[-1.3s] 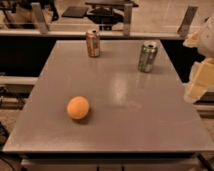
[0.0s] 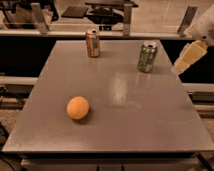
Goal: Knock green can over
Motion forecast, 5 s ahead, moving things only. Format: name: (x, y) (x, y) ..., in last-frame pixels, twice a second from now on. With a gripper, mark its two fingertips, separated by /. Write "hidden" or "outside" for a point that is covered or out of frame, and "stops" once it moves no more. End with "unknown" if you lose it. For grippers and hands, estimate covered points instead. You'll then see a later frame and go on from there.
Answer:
green soda can: (148, 57) (148, 57) (148, 57) (148, 57) (148, 57) (148, 57) (148, 57) (146, 56) (143, 57) (140, 58) (139, 60)
robot gripper: (174, 72)/(184, 33) (167, 68)/(177, 36) (161, 64)/(171, 38) (156, 64)/(163, 41) (151, 64)/(157, 43) (147, 63)/(152, 45) (142, 61)/(144, 48) (141, 59)/(141, 48) (138, 60)/(138, 49) (135, 63)/(135, 52) (134, 66)/(134, 55)

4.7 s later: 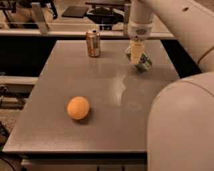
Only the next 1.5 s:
green soda can: (139, 59) (139, 61) (137, 64) (134, 66)
robot gripper: (134, 64)/(134, 52) (134, 68)/(134, 56) (133, 71)/(133, 58) (132, 73)/(131, 61)

